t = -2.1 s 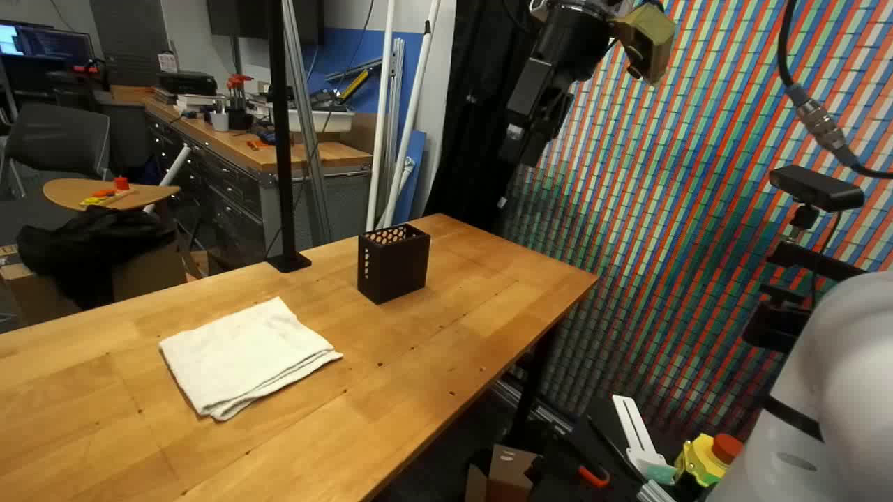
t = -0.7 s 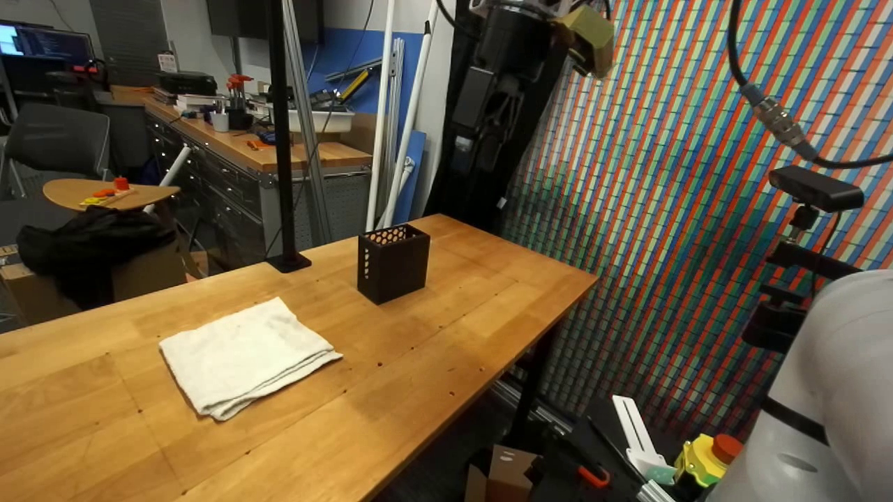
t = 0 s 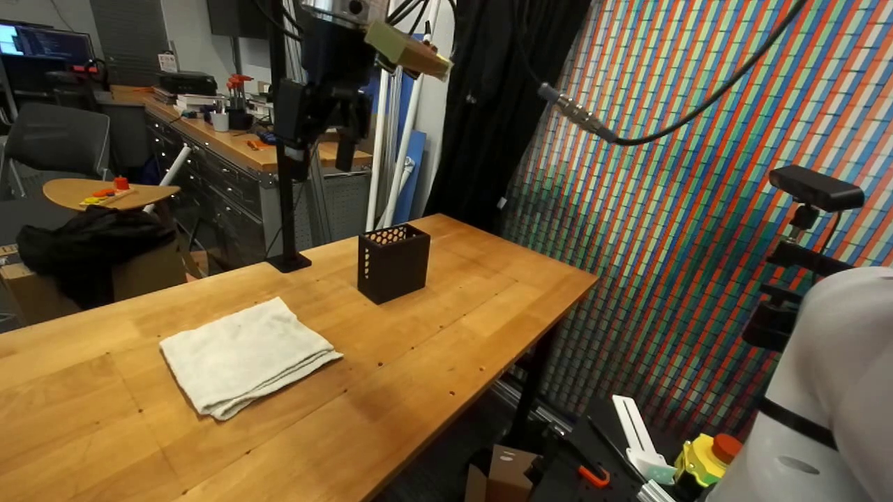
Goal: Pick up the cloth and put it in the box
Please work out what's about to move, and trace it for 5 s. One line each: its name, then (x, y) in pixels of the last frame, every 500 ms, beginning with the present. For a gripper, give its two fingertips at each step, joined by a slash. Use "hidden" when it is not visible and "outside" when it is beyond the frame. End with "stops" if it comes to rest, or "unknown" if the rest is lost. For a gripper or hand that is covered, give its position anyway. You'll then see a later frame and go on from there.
white cloth: (247, 356) (247, 356) (247, 356) (247, 356) (247, 356) (245, 356) (240, 348) (234, 324) (243, 288) (305, 220) (394, 181)
gripper: (342, 168)/(301, 178) (290, 186)/(244, 198) (275, 219)/(230, 238) (249, 275)/(200, 302) (253, 327)/(208, 358) (267, 339)/(226, 367) (250, 348)/(229, 362) (241, 340)/(238, 341) (245, 282)/(243, 283) (312, 211)/(310, 212) (408, 174)/(407, 175)

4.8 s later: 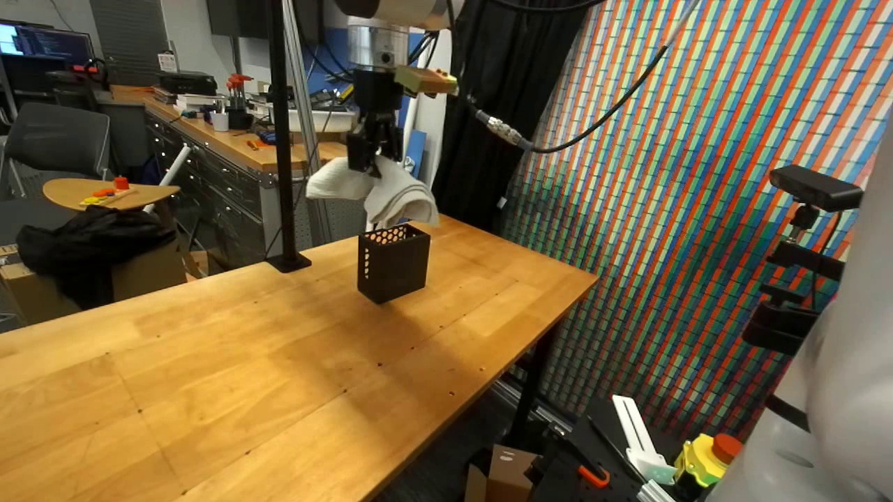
white cloth: (375, 190) (422, 169) (416, 165) (397, 177) (383, 200) (376, 221) (378, 233) stops
gripper: (376, 184)/(375, 185) (426, 165)/(425, 165) (419, 158)/(418, 159) (400, 172)/(399, 172) (387, 194)/(386, 195) (377, 217)/(376, 217) (385, 231)/(384, 231) (380, 245)/(378, 245) (383, 240)/(377, 241) (388, 204)/(368, 206) (383, 188)/(369, 189)

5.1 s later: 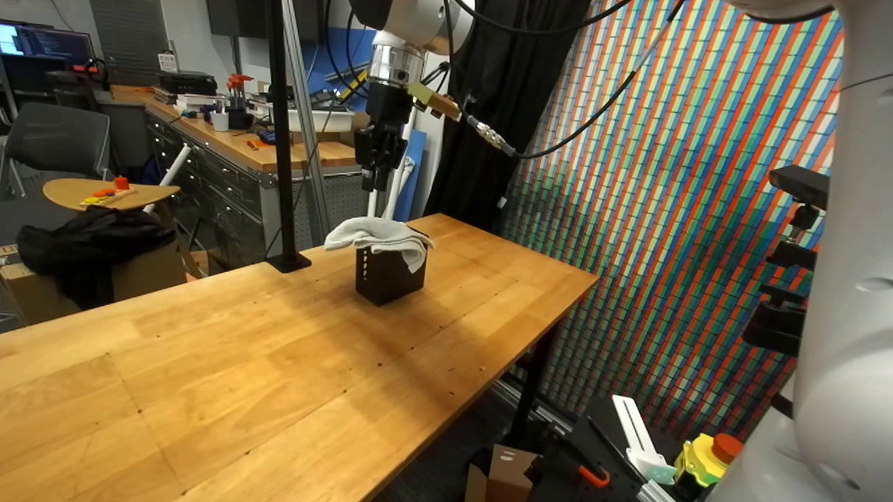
gripper: (382, 189)/(370, 190) (384, 192)/(383, 192) (391, 197)/(391, 197) (387, 208)/(387, 208) (390, 221)/(390, 221) (387, 227)/(387, 227) (388, 233)/(388, 233) (387, 240)/(386, 240) (388, 244)/(387, 244) (389, 255)/(389, 255) (393, 268)/(393, 268)

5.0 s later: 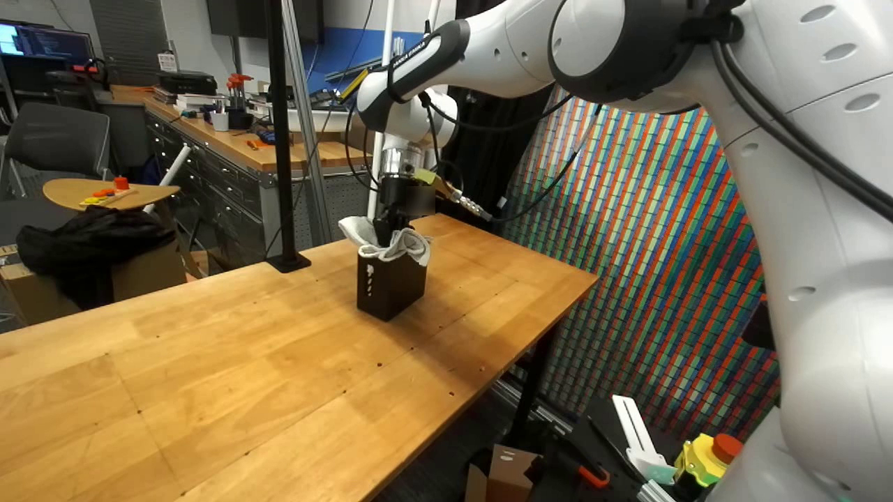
gripper: (393, 268)/(393, 268) (395, 267)/(395, 267) (401, 229)/(401, 229) (412, 203)/(412, 203) (420, 222)/(420, 222) (418, 236)/(418, 236) (416, 240)/(416, 240) (415, 242)/(415, 242) (411, 238)/(411, 238) (399, 238)/(399, 238) (396, 246)/(396, 246)

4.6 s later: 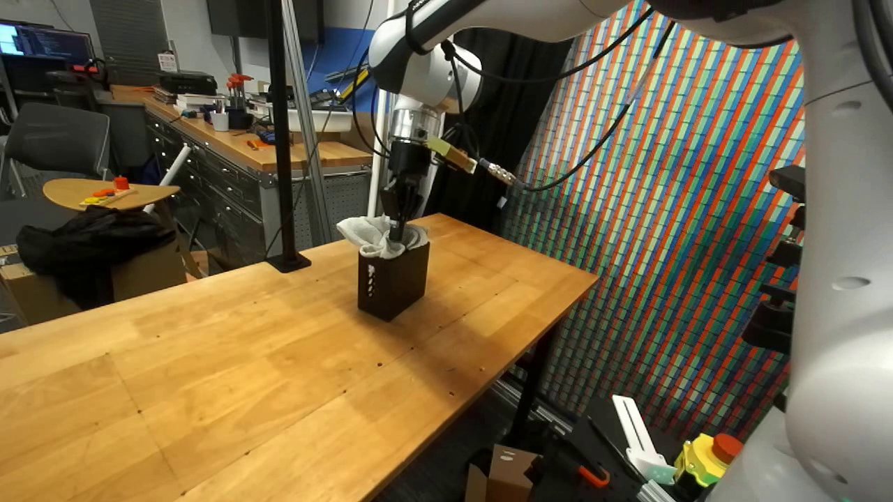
white cloth: (385, 244) (382, 250) (378, 256) (375, 262) (376, 261) (377, 259) (377, 259) (377, 259) (377, 261) (378, 267) (377, 278)
gripper: (398, 239)/(398, 239) (396, 248)/(396, 248) (390, 268)/(390, 268) (385, 283)/(385, 283) (393, 255)/(393, 255) (401, 214)/(401, 214) (384, 204)/(384, 204) (373, 212)/(373, 212) (373, 229)/(373, 229) (375, 253)/(374, 253) (378, 273)/(378, 273)

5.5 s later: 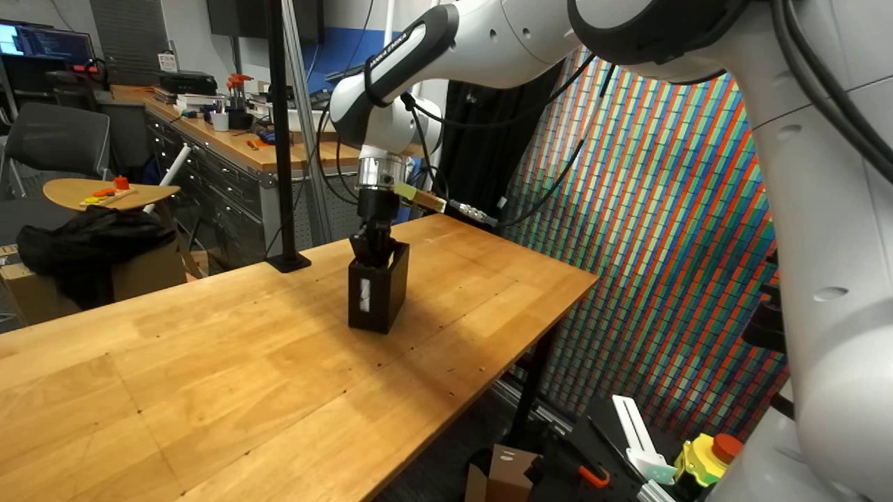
gripper: (373, 285)/(373, 285) (366, 291)/(366, 291) (365, 270)/(365, 270) (370, 241)/(370, 241) (375, 239)/(375, 239) (382, 238)/(382, 239) (375, 250)/(375, 250) (383, 268)/(382, 269) (385, 284)/(385, 285) (386, 284)/(386, 285) (390, 274)/(390, 274)

